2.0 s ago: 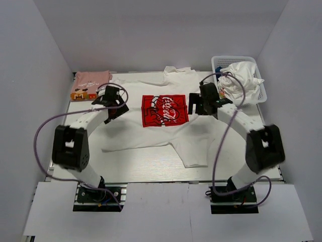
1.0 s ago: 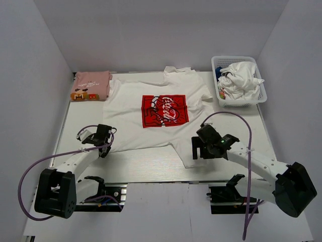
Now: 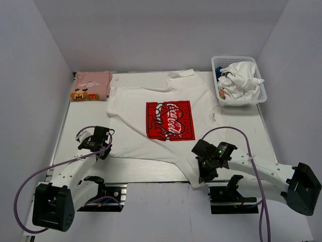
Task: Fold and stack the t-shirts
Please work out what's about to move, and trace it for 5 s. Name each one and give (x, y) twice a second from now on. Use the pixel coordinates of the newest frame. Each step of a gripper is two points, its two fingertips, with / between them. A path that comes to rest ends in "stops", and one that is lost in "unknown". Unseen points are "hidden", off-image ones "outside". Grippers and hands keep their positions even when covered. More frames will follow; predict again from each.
white t-shirt with red Coca-Cola print: (166, 125) (166, 124) (166, 121) (166, 115) (166, 108) (166, 108) (166, 108) (166, 108) (165, 110) (164, 118) (163, 129)
robot's left gripper: (106, 151)/(106, 151) (107, 152)/(107, 152) (107, 148)/(107, 148) (106, 128)/(106, 128) (105, 115)/(111, 106) (103, 113)/(112, 101) (114, 117)/(125, 107) (115, 118)/(126, 109) (116, 122)/(128, 113) (113, 138)/(124, 128) (101, 127)/(113, 115)
robot's right gripper: (200, 182)/(201, 182) (198, 170)/(198, 170) (196, 158)/(197, 158) (196, 125)/(197, 125) (194, 107)/(196, 107) (186, 111)/(200, 113) (178, 105)/(191, 106) (183, 86)/(197, 88) (193, 123)/(206, 127) (201, 146)/(214, 152) (197, 130)/(211, 133)

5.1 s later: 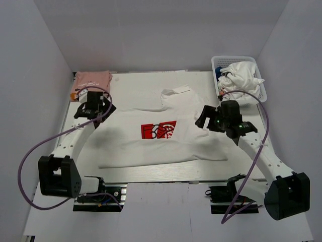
white t-shirt with red Coca-Cola print: (163, 131) (163, 131) (163, 131) (163, 131) (163, 131) (163, 131) (163, 132) (163, 134) (163, 139) (163, 142) (163, 143)
robot's left gripper: (100, 121)/(111, 110) (99, 116)/(110, 106) (103, 111)/(105, 109) (104, 110)/(104, 110) (104, 110)/(104, 110) (104, 110)/(104, 110) (104, 114)/(104, 114) (100, 115)/(100, 115) (96, 124)/(96, 124) (96, 131)/(96, 131) (96, 134)/(96, 134)
robot's right gripper: (196, 123)/(210, 126) (188, 87)/(202, 89) (183, 87)/(197, 87) (179, 87)/(190, 88) (181, 87)/(187, 88) (185, 88)/(187, 89) (191, 93)/(191, 93) (203, 94)/(203, 94) (217, 107)/(217, 107) (221, 132)/(221, 132) (219, 138)/(219, 138)

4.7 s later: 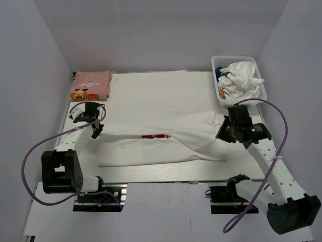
white t-shirt with red Coca-Cola print: (163, 142) (163, 143) (163, 144) (163, 144) (161, 138) (159, 131) (156, 124) (157, 125) (169, 126) stops
robot's left gripper: (96, 133)/(96, 133) (97, 135)/(97, 135) (90, 141)/(100, 129) (103, 135)/(113, 123) (101, 142)/(111, 131) (115, 156)/(128, 146) (118, 147)/(133, 140) (128, 162)/(143, 160) (164, 170)/(179, 173) (156, 165)/(172, 169) (136, 172)/(152, 171)
robot's right gripper: (217, 136)/(217, 136) (220, 142)/(220, 142) (217, 142)/(233, 150) (198, 124)/(212, 129) (189, 111)/(202, 117) (171, 83)/(181, 85) (174, 84)/(187, 85) (168, 99)/(180, 101) (161, 85)/(171, 89) (165, 80)/(177, 81) (180, 138)/(194, 140)

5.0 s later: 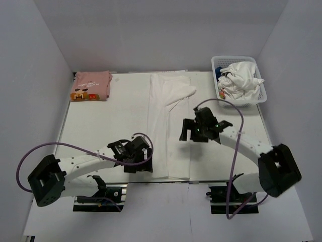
white t-shirt with red Coca-Cola print: (170, 127) (170, 127) (170, 127) (170, 119) (170, 112) (170, 107) (170, 104) (172, 101) (172, 100) (172, 100) (172, 103)
robot's left gripper: (136, 172)/(152, 171) (148, 177)/(150, 177) (149, 176)/(150, 176) (156, 151)/(156, 151) (154, 123)/(155, 123) (153, 110)/(153, 110) (157, 104)/(157, 104) (156, 104)/(156, 104) (150, 101)/(164, 100) (137, 104)/(152, 102) (155, 120)/(167, 118)
robot's right gripper: (180, 138)/(194, 140) (182, 173)/(195, 173) (186, 175)/(186, 175) (184, 152)/(184, 152) (185, 125)/(185, 125) (184, 110)/(184, 110) (184, 106)/(184, 106) (187, 101)/(187, 101) (180, 101)/(192, 105) (171, 109)/(184, 112) (174, 118)/(186, 122)

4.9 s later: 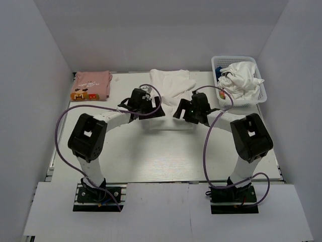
white t-shirt with red Coca-Cola print: (172, 100) (175, 114) (178, 126) stops
robot's left gripper: (152, 116)/(165, 114) (153, 137)/(166, 136) (149, 144)/(162, 146) (166, 129)/(177, 132) (164, 120)/(177, 121) (162, 118)/(175, 119) (154, 107)/(169, 109) (151, 109)/(166, 110) (150, 111)/(165, 112) (151, 113)/(165, 114) (149, 118)/(163, 119)
robot's right gripper: (173, 116)/(185, 119) (178, 136)/(190, 139) (181, 148)/(194, 148) (199, 115)/(213, 121) (203, 103)/(211, 107) (204, 105)/(204, 106) (195, 100)/(195, 100) (188, 101)/(188, 101) (180, 99)/(193, 101) (181, 95)/(194, 96) (181, 110)/(192, 113)

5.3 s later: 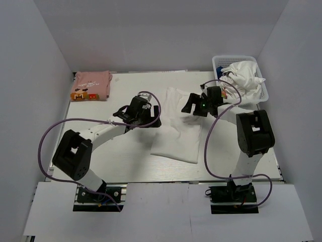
white t-shirt with red Coca-Cola print: (179, 126) (179, 126) (179, 126) (179, 126) (179, 126) (178, 123) (176, 122) (176, 121) (178, 115) stops
robot's left gripper: (146, 124)/(161, 124) (142, 146)/(156, 146) (148, 155)/(156, 155) (154, 152)/(154, 152) (154, 150)/(154, 150) (156, 136)/(156, 136) (152, 125)/(152, 125) (157, 103)/(157, 103) (165, 93)/(165, 93) (157, 89)/(171, 86) (167, 90)/(179, 89)
robot's right gripper: (182, 110)/(193, 113) (191, 143)/(204, 145) (188, 160)/(199, 163) (189, 160)/(193, 161) (193, 158)/(193, 158) (191, 142)/(191, 142) (195, 135)/(195, 135) (197, 118)/(197, 118) (199, 106)/(199, 106) (194, 90)/(205, 96) (185, 100)/(196, 104)

